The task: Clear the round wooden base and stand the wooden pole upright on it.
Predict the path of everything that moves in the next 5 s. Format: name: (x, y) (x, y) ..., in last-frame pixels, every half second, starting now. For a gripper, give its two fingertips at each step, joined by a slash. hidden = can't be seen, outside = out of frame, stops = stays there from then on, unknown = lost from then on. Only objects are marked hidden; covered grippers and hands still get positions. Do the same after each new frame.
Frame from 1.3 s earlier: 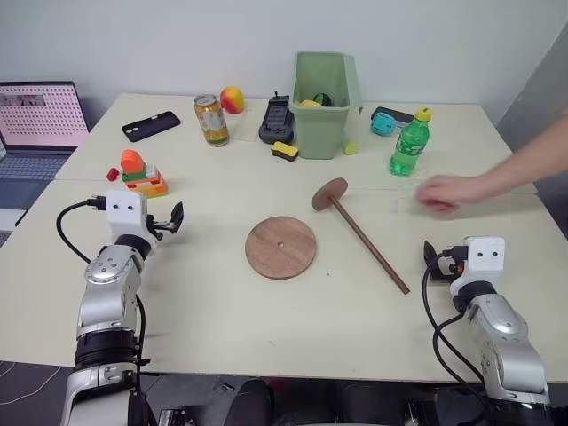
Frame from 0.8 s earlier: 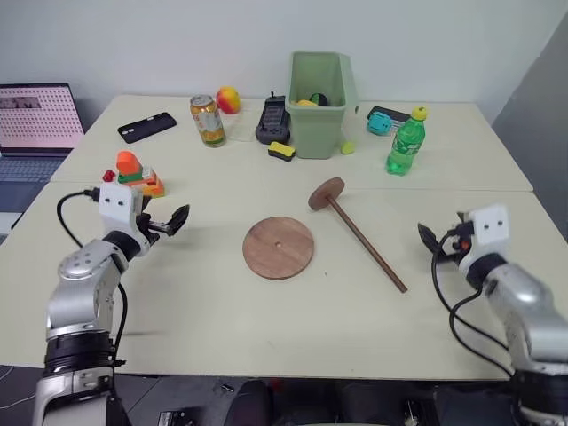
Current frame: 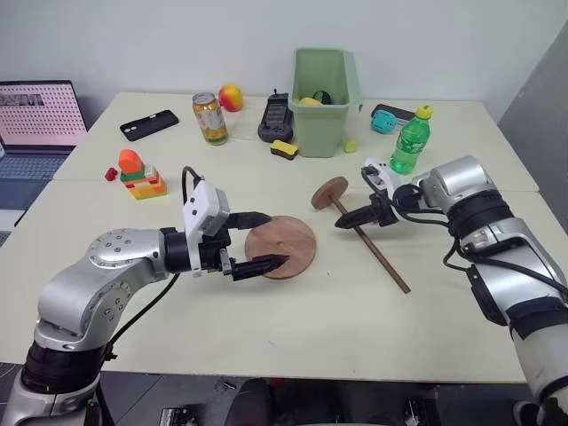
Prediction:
wooden pole with round top: (349, 221) (349, 221) (349, 221) (349, 221) (321, 171) (294, 121) (274, 87) (262, 143) (258, 159) stops
left gripper: (289, 257)/(272, 218) (292, 258)/(273, 220) (294, 258)/(274, 220) (294, 255)/(274, 217) (279, 258)/(253, 225) (264, 262)/(232, 233) (248, 280)/(209, 254) (244, 283)/(203, 261) (245, 283)/(205, 262) (248, 282)/(208, 260) (248, 281)/(209, 259)
right gripper: (335, 225)/(348, 216) (327, 230)/(338, 220) (323, 229)/(335, 221) (328, 228)/(333, 223) (305, 180)/(310, 174) (283, 132)/(286, 124) (262, 98)/(269, 92) (251, 150)/(259, 144) (247, 165)/(256, 160) stops

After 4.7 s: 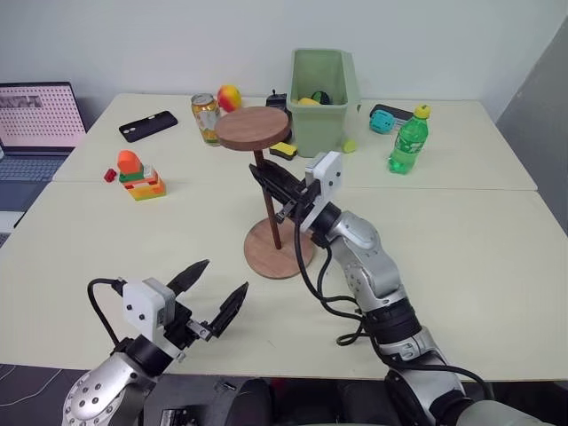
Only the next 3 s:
wooden pole with round top: (259, 158) (259, 158) (258, 170) (260, 184) (259, 194) (261, 193) (259, 181)
left gripper: (248, 281)/(209, 259) (248, 280)/(209, 259) (248, 280)/(209, 259) (248, 279)/(209, 258) (248, 278)/(208, 257) (249, 279)/(209, 260) (250, 268)/(211, 248)
right gripper: (248, 164)/(257, 159) (248, 165)/(257, 160) (249, 180)/(257, 174) (252, 194)/(259, 188) (252, 205)/(259, 199) (253, 203)/(258, 196) (280, 249)/(295, 229)

